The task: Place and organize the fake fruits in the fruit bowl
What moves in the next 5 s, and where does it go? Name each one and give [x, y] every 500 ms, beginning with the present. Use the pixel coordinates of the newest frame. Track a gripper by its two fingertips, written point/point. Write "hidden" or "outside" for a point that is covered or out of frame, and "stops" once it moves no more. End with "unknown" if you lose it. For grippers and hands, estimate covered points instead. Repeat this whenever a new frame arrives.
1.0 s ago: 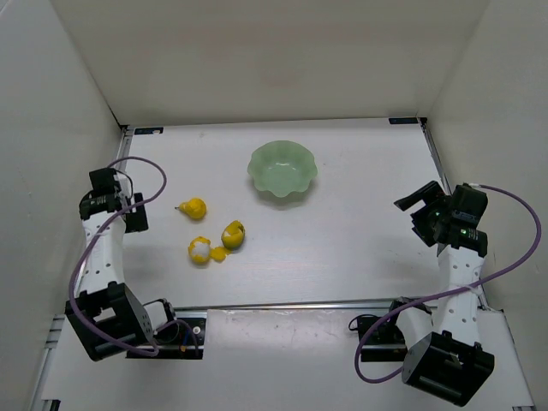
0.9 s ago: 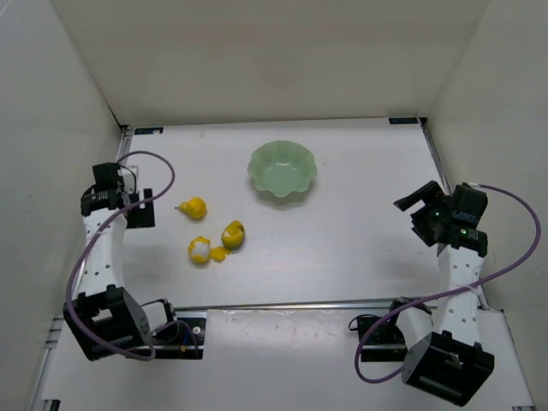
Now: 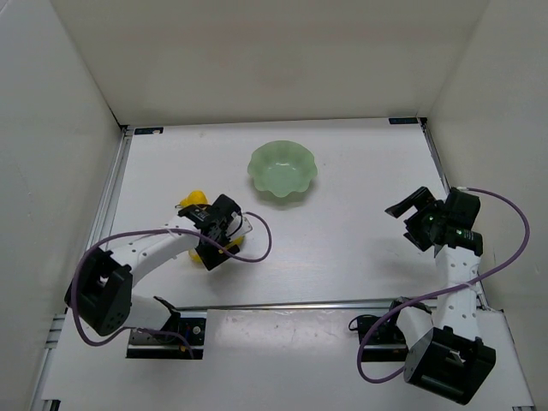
partly peeled yellow lemon: [205, 251] [216, 229] [235, 196] [275, 164] [285, 164] stops
yellow-green mango: [233, 235] [233, 235] [233, 235] [233, 235] [233, 235] [237, 235] [243, 230] [288, 177] [294, 171] stops
robot's left gripper: [194, 239]/[209, 263] [197, 242]/[207, 258] [216, 176]/[226, 194] [257, 141]/[275, 160] [174, 129]/[204, 139] [119, 202]/[149, 202] [122, 204]/[152, 203] [160, 188]/[187, 195] [180, 196]/[203, 205] [192, 192]/[207, 198] [229, 152]/[245, 163]
robot's right gripper: [388, 210]/[405, 232] [388, 210]/[405, 232] [386, 214]/[403, 236] [357, 221]/[381, 236] [249, 215]/[275, 210] [224, 235]/[250, 231] [231, 233]/[246, 232] [280, 157]/[307, 163] [290, 160]/[319, 165] [298, 171]/[327, 175] [321, 186]/[349, 194]

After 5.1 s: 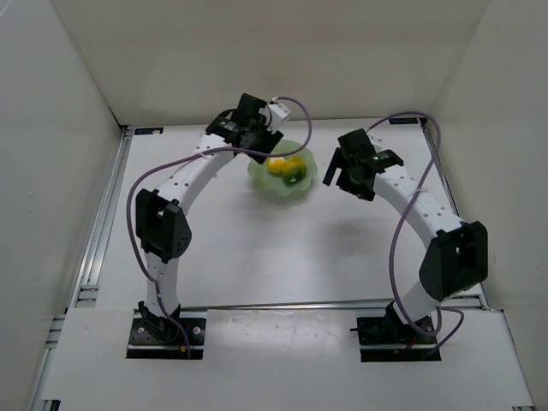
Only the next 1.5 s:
robot's left gripper: [249, 144]/[264, 157] [260, 151]/[279, 169] [135, 182]/[165, 187] [121, 223]/[152, 221]
robot's right gripper: [330, 184]/[358, 195] [362, 181]/[390, 198] [388, 196]/[412, 218] [387, 203]/[411, 224]

